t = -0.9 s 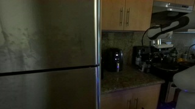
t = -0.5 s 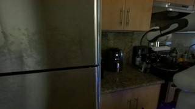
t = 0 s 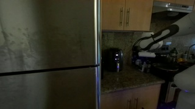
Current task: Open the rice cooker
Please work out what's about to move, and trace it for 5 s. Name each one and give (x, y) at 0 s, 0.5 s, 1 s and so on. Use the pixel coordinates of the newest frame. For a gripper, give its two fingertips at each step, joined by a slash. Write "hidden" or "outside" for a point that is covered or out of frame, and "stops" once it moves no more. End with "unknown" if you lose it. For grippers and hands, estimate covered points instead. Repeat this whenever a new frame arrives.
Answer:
gripper: (142, 64)/(134, 63) (139, 64)/(131, 64) (129, 64)/(122, 64) (129, 66)/(123, 66) (123, 66)/(117, 65) (123, 65)/(116, 65) (122, 66)/(116, 66) (119, 66)/(116, 66) (118, 66)/(116, 66) (119, 66)/(117, 66) (122, 72)/(120, 72)

